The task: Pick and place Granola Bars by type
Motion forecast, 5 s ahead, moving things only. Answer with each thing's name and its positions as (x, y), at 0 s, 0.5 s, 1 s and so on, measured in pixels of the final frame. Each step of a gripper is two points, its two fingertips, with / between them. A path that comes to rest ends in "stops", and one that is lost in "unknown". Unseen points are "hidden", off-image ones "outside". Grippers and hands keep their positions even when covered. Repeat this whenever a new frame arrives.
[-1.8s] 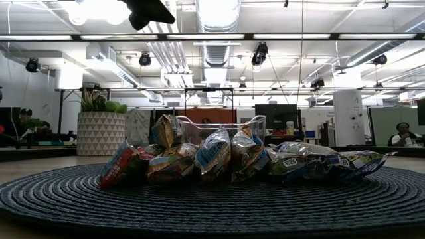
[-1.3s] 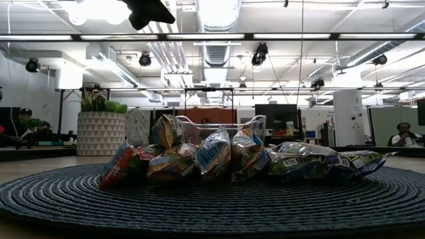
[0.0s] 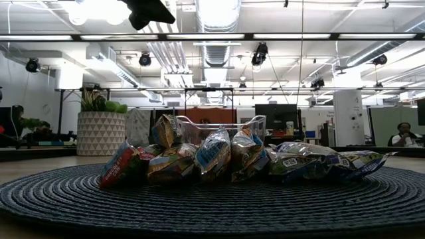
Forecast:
robot's left gripper: (169, 19)/(169, 19) (169, 18)/(169, 18) (173, 12)/(173, 12) outside outside outside outside outside outside outside outside
robot's right gripper: outside outside outside outside (247, 6)/(247, 6) outside outside outside stops

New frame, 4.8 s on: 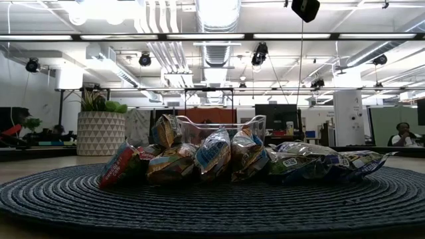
robot's left gripper: outside outside outside outside (162, 5)/outside (157, 14)/(139, 8) (158, 13)/(140, 7) (158, 13)/(140, 7) (153, 26)/(134, 20) (153, 37)/(134, 33) (156, 35)/(136, 31)

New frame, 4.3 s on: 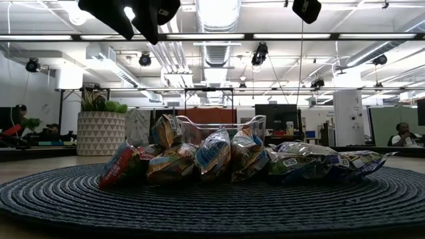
robot's left gripper: (150, 40)/(131, 36) (155, 35)/(136, 31) (155, 34)/(136, 30) (153, 31)/(132, 27) (153, 31)/(132, 27) (153, 32)/(133, 27) (153, 32)/(133, 26) (155, 34)/(135, 29) (160, 37)/(141, 33) (158, 32)/(137, 28) (136, 28)/(108, 25)

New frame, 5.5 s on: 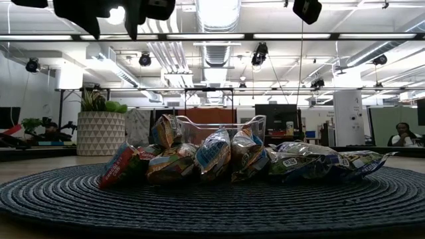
robot's left gripper: (130, 35)/(101, 34) (134, 46)/(105, 46) (130, 55)/(101, 55) (127, 53)/(97, 53) (129, 52)/(100, 52) (130, 39)/(117, 39) (129, 30)/(128, 30) (129, 26)/(129, 26) (137, 28)/(124, 25) (136, 25)/(112, 21) (121, 51)/(94, 52)

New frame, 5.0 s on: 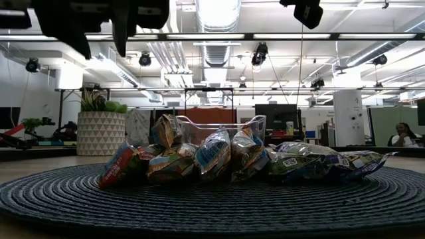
robot's left gripper: (121, 51)/(94, 52) (151, 80)/(132, 84) (145, 97)/(124, 99) (142, 124)/(120, 126) (146, 123)/(124, 126) (144, 129)/(122, 132) (147, 127)/(124, 131) (143, 135)/(121, 138) (139, 143)/(116, 147) (132, 145)/(108, 147) (139, 139)/(115, 143)

